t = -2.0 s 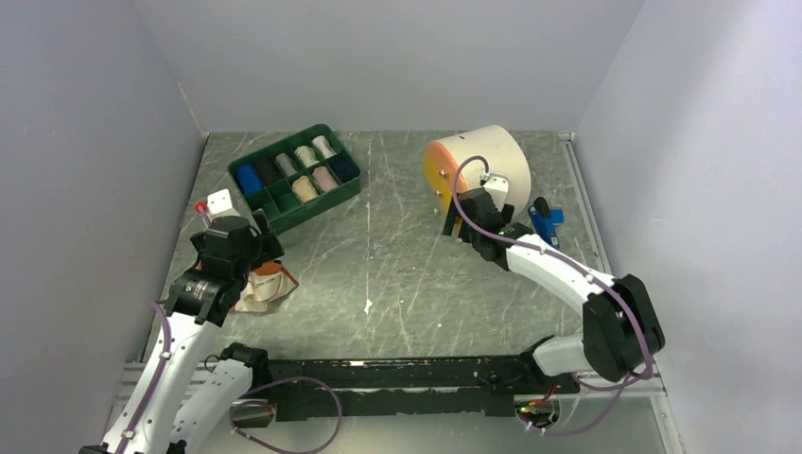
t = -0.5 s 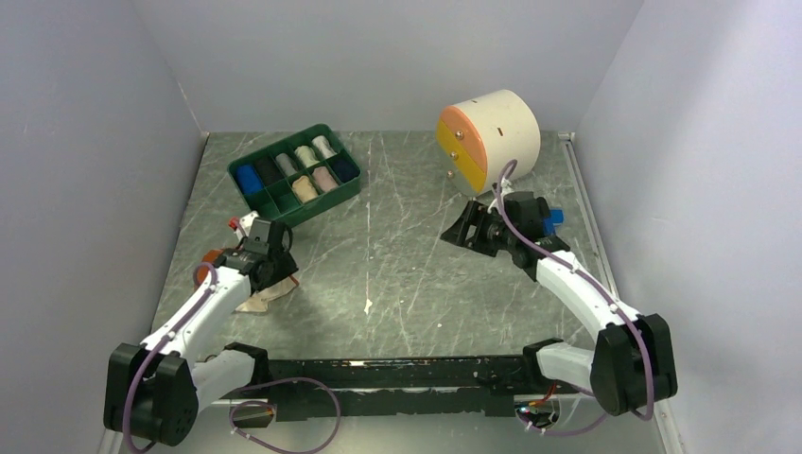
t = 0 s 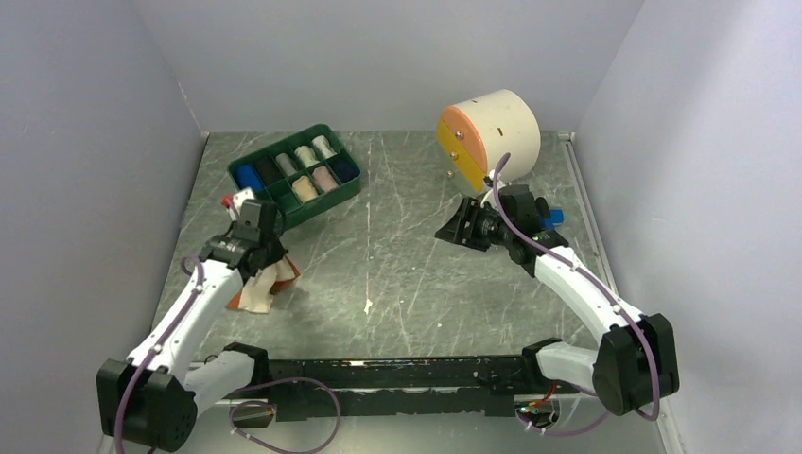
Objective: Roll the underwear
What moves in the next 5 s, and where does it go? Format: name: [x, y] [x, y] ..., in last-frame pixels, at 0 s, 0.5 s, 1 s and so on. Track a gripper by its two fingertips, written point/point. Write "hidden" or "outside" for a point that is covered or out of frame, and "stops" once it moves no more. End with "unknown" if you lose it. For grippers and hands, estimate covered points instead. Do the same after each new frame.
orange underwear with cream waistband: [263, 281] [318, 219] [391, 269] [415, 292] [427, 303] [427, 303] [427, 303] [417, 299] [410, 275] stops
navy underwear with white trim: hidden [279, 252] [295, 258] [295, 259] [285, 263] [261, 271] stops
robot's left gripper: [274, 253]/[274, 253] [324, 204]/[324, 204] [406, 272]/[422, 280] [334, 241]/[367, 241] [301, 266]/[331, 258] [265, 281]/[295, 265] [264, 261]/[295, 244] [269, 267]/[299, 250] [287, 270]/[315, 256] [300, 269]/[325, 256] [303, 270]/[327, 258]
robot's right gripper: [437, 234]/[452, 238] [458, 213]/[476, 219] [471, 213]/[493, 221] [445, 269]/[469, 276] [420, 289]/[446, 288] [395, 277]/[415, 268] [387, 293]/[400, 285] [379, 263]/[379, 262] [399, 216]/[419, 217] [435, 280]/[458, 278] [414, 309]/[422, 308]

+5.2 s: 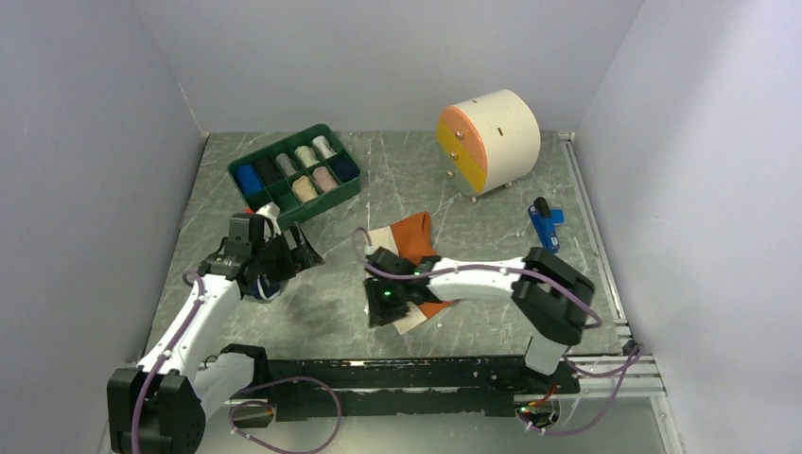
orange underwear with cream waistband: [410, 273] [410, 273] [399, 276] [376, 281] [376, 281] [376, 281] [376, 281] [377, 280] [378, 277] stops
robot's left gripper: [296, 273]/[322, 260] [289, 264]/[316, 251] [284, 268]/[312, 254] [266, 267]/[296, 249] [291, 298]/[316, 280] [298, 310]/[322, 292] [302, 312]/[326, 296] [307, 311]/[327, 299] [319, 294]/[332, 287] [319, 291]/[319, 291] [311, 290]/[326, 283]
robot's right gripper: [370, 324]/[379, 321] [388, 321]/[405, 315] [379, 326]/[381, 324] [324, 273]/[342, 268] [363, 232]/[382, 222] [370, 237]/[384, 223] [377, 234]/[380, 232] [393, 226]/[393, 226] [389, 227]/[389, 227] [390, 223]/[390, 223] [387, 212]/[388, 212]

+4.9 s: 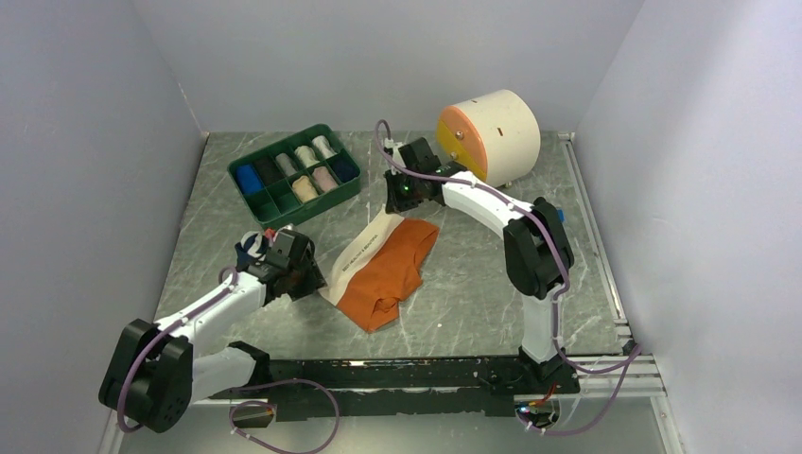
orange underwear with cream waistband: [380, 271] [380, 271] [380, 261] [390, 266] [388, 289] [384, 287] [383, 286] [385, 280] [389, 261] [388, 274] [387, 292]
robot's left gripper: [312, 289]/[325, 283] [318, 290]/[319, 289] [310, 232]/[310, 232] [308, 233]/[308, 233] [326, 244]/[326, 244] [321, 243]/[321, 243] [322, 246]/[322, 246] [323, 246]/[323, 246] [320, 222]/[320, 222] [306, 229]/[306, 229] [332, 243]/[332, 243]
robot's right gripper: [387, 211]/[388, 211] [386, 212]/[387, 212] [421, 199]/[421, 199] [452, 242]/[453, 242] [429, 224]/[446, 225] [429, 224]/[446, 223] [421, 234]/[435, 233] [424, 231]/[424, 231] [448, 209]/[449, 209] [457, 251]/[458, 251] [441, 238]/[441, 238]

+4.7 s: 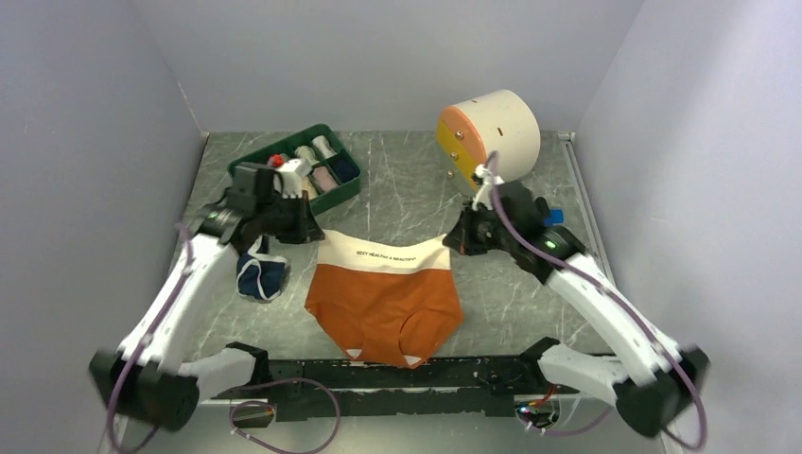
orange underwear with cream waistband: [385, 297] [390, 286] [392, 276] [392, 276] [392, 276] [392, 276] [392, 276] [392, 276] [392, 276] [392, 277] [404, 276]
robot's left gripper: [323, 235]/[323, 235] [338, 235]/[338, 235] [325, 224]/[341, 224] [306, 261]/[331, 257] [312, 286]/[331, 278] [322, 286]/[330, 281] [329, 284]/[329, 284] [329, 284]/[329, 284] [329, 283]/[329, 283] [330, 273]/[330, 273] [366, 262]/[366, 262]
robot's right gripper: [446, 240]/[446, 240] [439, 231]/[439, 231] [432, 210]/[445, 209] [409, 260]/[425, 258] [386, 278]/[401, 276] [357, 252]/[370, 251] [333, 240]/[345, 239] [329, 238]/[340, 235] [334, 234]/[337, 233] [339, 234]/[340, 233] [372, 216]/[372, 216]

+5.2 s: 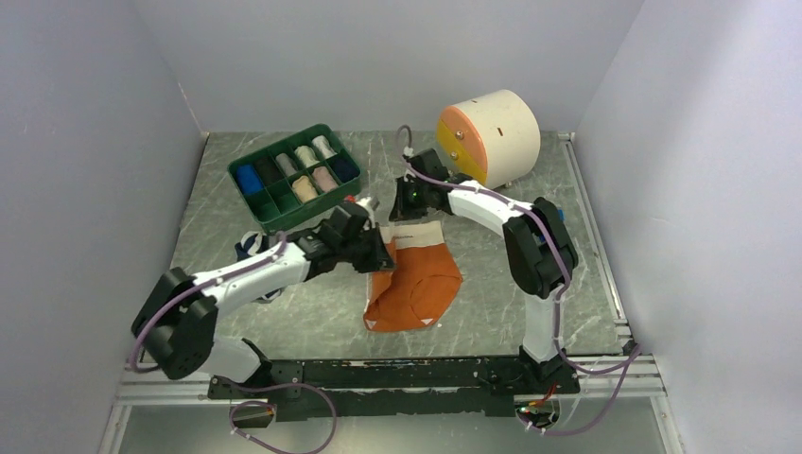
orange underwear with cream waistband: [411, 276] [417, 276] [421, 276] [421, 276] [421, 276] [421, 276] [421, 276] [421, 276] [412, 281] [396, 291] [394, 292]
robot's left gripper: [395, 267]/[395, 267] [432, 273]/[432, 273] [444, 272]/[444, 272] [448, 273]/[448, 273] [448, 278]/[460, 276] [402, 282]/[426, 281] [378, 320]/[399, 317] [394, 324]/[394, 324] [386, 323]/[386, 323] [338, 331]/[342, 330] [334, 318]/[341, 317]
robot's right gripper: [391, 219]/[391, 219] [416, 226]/[416, 226] [431, 220]/[431, 220] [435, 219]/[436, 219] [433, 216]/[444, 215] [446, 229]/[461, 231] [452, 265]/[468, 267] [451, 267]/[467, 269] [448, 267]/[463, 269] [435, 253]/[447, 256] [434, 254]/[438, 255]

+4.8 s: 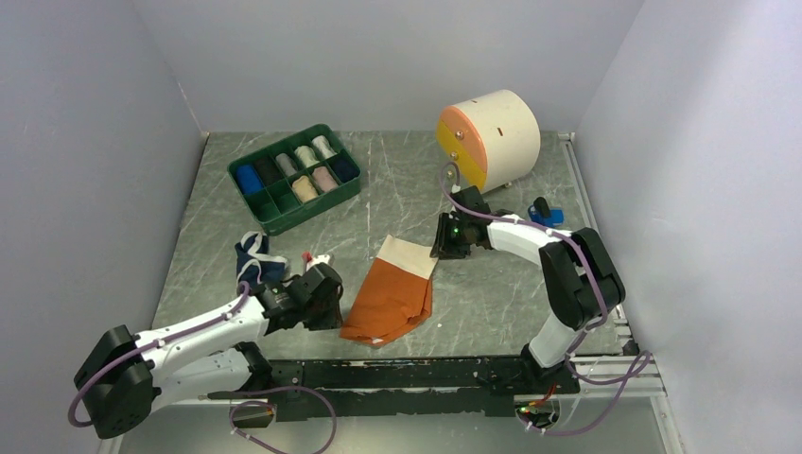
robot's left gripper: [334, 323]/[342, 322] [335, 316]/[339, 316] [337, 317]/[344, 317] [339, 317]/[350, 317] [338, 316]/[352, 316] [337, 316]/[352, 316] [337, 315]/[353, 315] [337, 314]/[352, 314] [336, 313]/[353, 313] [334, 322]/[356, 323] [339, 330]/[359, 331]
robot's right gripper: [432, 254]/[440, 256] [436, 254]/[436, 254] [431, 237]/[431, 238] [432, 241]/[440, 242] [425, 282]/[436, 284] [417, 293]/[426, 295] [422, 297]/[427, 298] [424, 297]/[424, 297] [429, 304]/[430, 304] [432, 280]/[444, 282] [431, 255]/[437, 256]

